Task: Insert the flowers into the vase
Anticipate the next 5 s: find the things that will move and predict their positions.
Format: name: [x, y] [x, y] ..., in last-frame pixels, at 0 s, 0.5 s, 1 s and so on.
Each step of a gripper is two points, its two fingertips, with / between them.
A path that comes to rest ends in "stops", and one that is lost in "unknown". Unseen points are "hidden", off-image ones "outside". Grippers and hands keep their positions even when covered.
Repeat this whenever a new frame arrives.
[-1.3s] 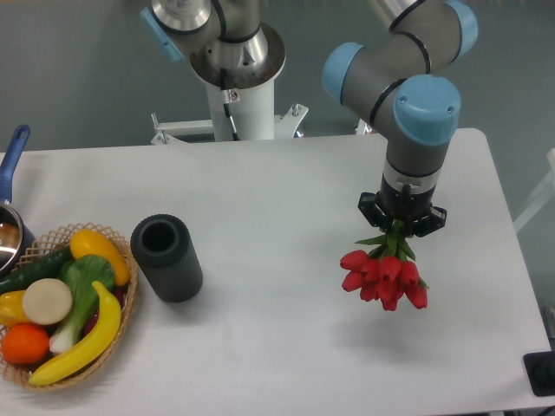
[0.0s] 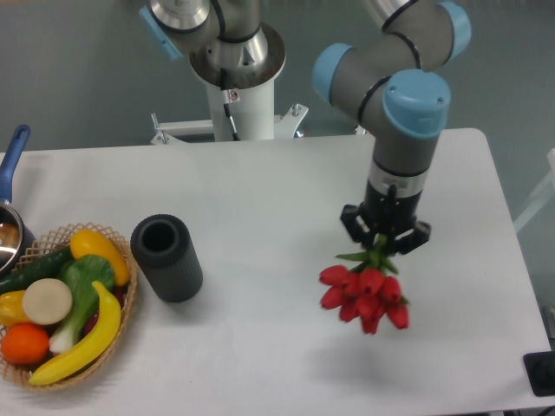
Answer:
red tulip bouquet: [367, 289] [304, 313] [222, 310] [137, 250] [103, 180] [98, 158] [102, 163] [109, 178] [116, 193] [128, 200] [144, 207]
gripper: [381, 254]/[381, 254] [325, 292]/[325, 292] [240, 315]/[240, 315] [155, 274]/[151, 270] [114, 206]/[108, 196] [108, 187]/[103, 178] [113, 193]/[107, 184] [121, 212]/[115, 201] [128, 222]/[120, 208] [144, 242]/[129, 214] [163, 241]/[141, 204]

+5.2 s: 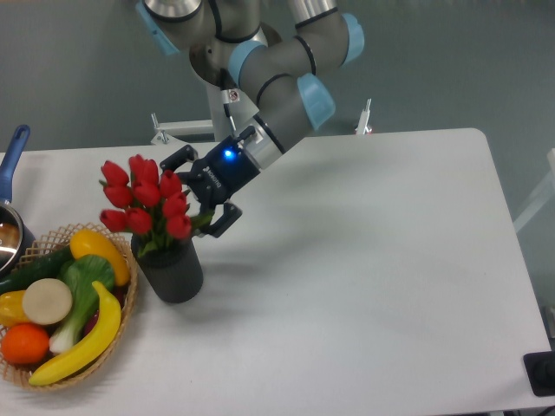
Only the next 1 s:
gripper: [178, 241]/[151, 201] [211, 229]/[178, 193] [267, 238]/[227, 205]

